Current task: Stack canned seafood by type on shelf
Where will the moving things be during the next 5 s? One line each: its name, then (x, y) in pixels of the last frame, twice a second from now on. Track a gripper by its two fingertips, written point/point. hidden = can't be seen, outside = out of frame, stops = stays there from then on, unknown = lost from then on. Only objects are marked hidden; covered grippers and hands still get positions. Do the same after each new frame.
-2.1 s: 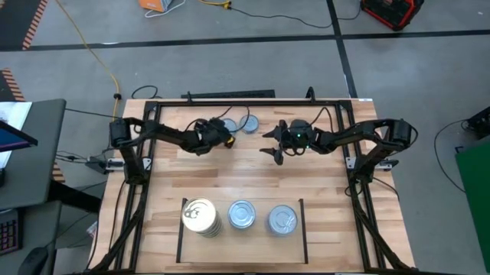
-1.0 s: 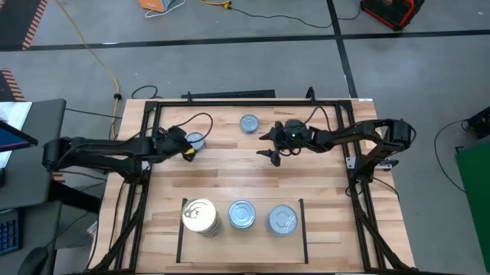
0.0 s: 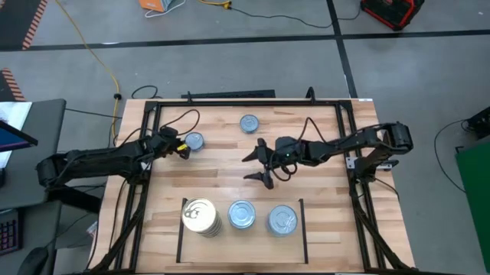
small blue-label tuna can: (194, 142) (190, 141) (181, 136) (172, 131) (171, 131) (171, 131) (171, 131) (172, 131) (187, 139) (199, 140) (200, 139)
robot's left gripper: (181, 139)/(184, 141) (181, 146)/(181, 146) (182, 149)/(182, 149) (183, 141)/(183, 141) (177, 138)/(181, 141) (177, 139)/(178, 140) (176, 137)/(180, 142) (175, 139)/(176, 140) (178, 147)/(178, 147) (186, 139)/(186, 139) (188, 133)/(190, 134)
robot's right gripper: (244, 177)/(242, 161) (245, 186)/(242, 170) (247, 195)/(243, 178) (246, 193)/(243, 176) (246, 193)/(243, 177) (247, 195)/(244, 179) (246, 194)/(243, 177) (246, 196)/(243, 179) (246, 195)/(243, 179) (247, 190)/(245, 174) (252, 172)/(251, 156)

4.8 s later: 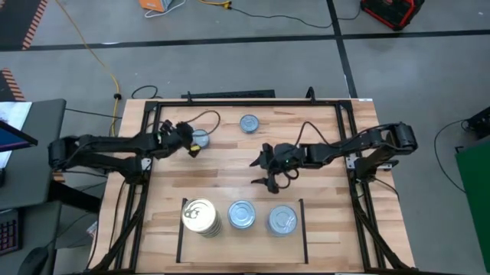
small blue-label tuna can: (200, 139) (200, 140) (201, 140) (201, 141) (201, 141) (195, 137) (186, 133) hidden hidden hidden hidden
robot's left gripper: (190, 131)/(191, 132) (185, 136)/(185, 136) (188, 135)/(188, 135) (189, 131)/(193, 133) (189, 135)/(193, 137) (188, 137)/(188, 137) (183, 136)/(183, 136) (182, 136)/(182, 136) (183, 122)/(188, 130) (171, 122)/(175, 134) (170, 126)/(172, 137)
robot's right gripper: (250, 181)/(249, 165) (253, 172)/(252, 156) (253, 180)/(252, 164) (253, 181)/(251, 164) (254, 187)/(251, 170) stops

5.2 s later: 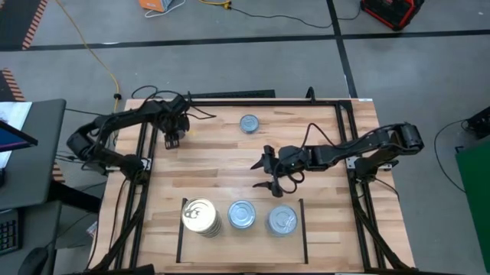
small blue-label tuna can: hidden (201, 124) (223, 127) (230, 131) (235, 134) (237, 132) (241, 130) (280, 143) (286, 160) (292, 177) (285, 197)
robot's left gripper: (172, 129)/(173, 136) (200, 123)/(202, 128) (223, 125)/(223, 131) (231, 129)/(231, 135) (236, 133)/(236, 140) (235, 129)/(235, 137) (231, 119)/(234, 134) (224, 118)/(229, 133) (216, 124)/(223, 138) (210, 132)/(216, 149) (207, 141)/(212, 159)
robot's right gripper: (252, 185)/(250, 168) (250, 153)/(252, 137) (247, 142)/(249, 125) (241, 138)/(244, 116) (234, 139)/(235, 118) (236, 136)/(236, 128) (240, 136)/(241, 127) (270, 142)/(270, 136) (282, 152)/(282, 149) (287, 175)/(285, 173) (276, 193)/(275, 193)

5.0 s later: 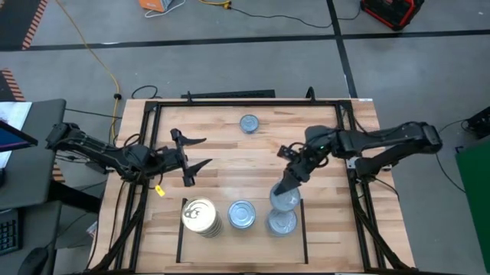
small blue-label tuna can: (285, 197) (284, 204) (284, 213) (284, 214) (283, 218) stops
robot's left gripper: (207, 141)/(212, 159) (208, 143)/(213, 160) (208, 142)/(214, 160) (208, 141)/(213, 159) (208, 141)/(213, 158) (209, 140)/(214, 157) (204, 131)/(211, 144) (197, 120)/(206, 129) (204, 125)/(213, 134) stops
robot's right gripper: (276, 193)/(275, 193) (274, 202)/(274, 201) (273, 210)/(274, 208) (269, 208)/(270, 204) (265, 201)/(267, 197) (261, 169)/(263, 163) (264, 153)/(268, 142) (262, 135)/(269, 126) (253, 128)/(260, 120) (255, 123)/(264, 115) (256, 129)/(263, 121)

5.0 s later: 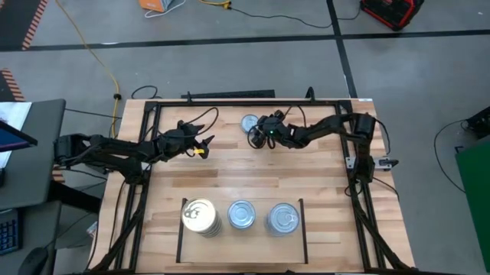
small blue-label tuna can: (250, 124) (252, 130) (262, 148) (266, 152) (267, 152) (271, 147) (270, 137) (260, 134) (250, 131) (245, 131) (258, 131)
robot's right gripper: (256, 129)/(263, 121) (257, 137)/(262, 127) (266, 152)/(269, 140) (274, 147)/(280, 138) (274, 149)/(279, 143) (280, 143)/(281, 143) (287, 140)/(287, 139) (279, 137)/(282, 133) (253, 137)/(261, 122) (243, 135)/(247, 127) (257, 135)/(259, 129)

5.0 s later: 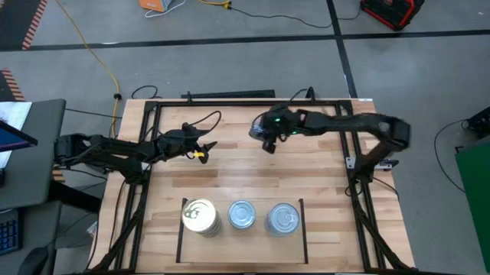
small blue-label tuna can: (258, 131) (279, 131) (293, 159) (297, 186) (293, 202) (291, 208) (289, 211) (289, 215) (304, 225) (330, 239) (351, 250)
robot's left gripper: (210, 131)/(217, 141) (218, 133)/(223, 146) (219, 134)/(225, 148) (215, 134)/(223, 149) (216, 141)/(223, 156) (215, 142)/(223, 157) (215, 141)/(223, 157) (215, 142)/(223, 157) (215, 142)/(223, 157) (215, 142)/(223, 157) (218, 150)/(223, 166)
robot's right gripper: (257, 135)/(259, 129) (276, 134)/(277, 129) (291, 161)/(288, 158) (297, 183)/(293, 181) (292, 206)/(289, 202) (286, 209)/(284, 205) (287, 215)/(285, 212) (284, 217)/(282, 213) (278, 208)/(277, 202) (278, 205)/(276, 199) (303, 158)/(306, 148)

